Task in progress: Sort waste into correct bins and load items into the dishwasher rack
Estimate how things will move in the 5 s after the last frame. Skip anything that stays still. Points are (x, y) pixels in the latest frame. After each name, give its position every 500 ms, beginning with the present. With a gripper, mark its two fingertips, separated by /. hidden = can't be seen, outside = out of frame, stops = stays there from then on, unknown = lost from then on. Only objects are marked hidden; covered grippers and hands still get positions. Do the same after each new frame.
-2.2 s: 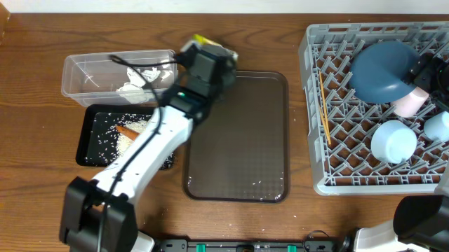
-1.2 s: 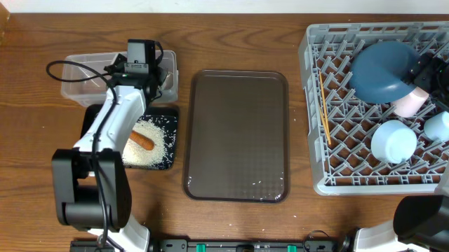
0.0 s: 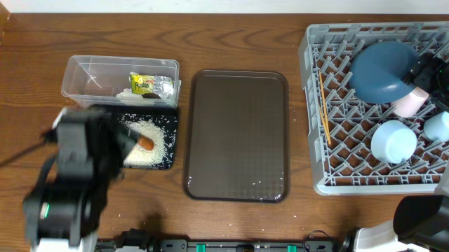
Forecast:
left gripper: (98, 126)/(136, 138) (81, 198)/(125, 195) (79, 198)/(123, 195) (77, 196)/(120, 191) (112, 169)/(153, 164) (131, 149)/(169, 151) (127, 144)/(165, 144) (119, 144)/(157, 140) (118, 145)/(155, 139) stops
right gripper: (403, 79)/(410, 69) (403, 79)/(410, 69) (403, 79)/(410, 69) (403, 79)/(410, 69) (403, 79)/(410, 69) (403, 79)/(410, 69) (403, 79)/(410, 69) (403, 79)/(410, 69) (403, 79)/(410, 69) (403, 79)/(410, 69) (414, 85)/(420, 74)

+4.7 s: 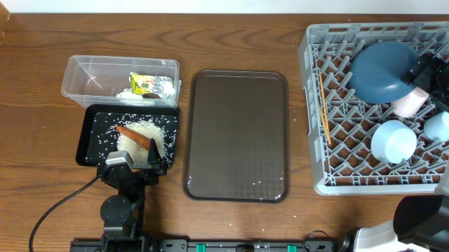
right gripper: (403, 79)/(410, 69) (422, 88)/(427, 78) (425, 152)/(439, 129) (390, 145)/(424, 140) (350, 132)/(390, 137) (339, 139)/(377, 140) (338, 141)/(378, 142) stops

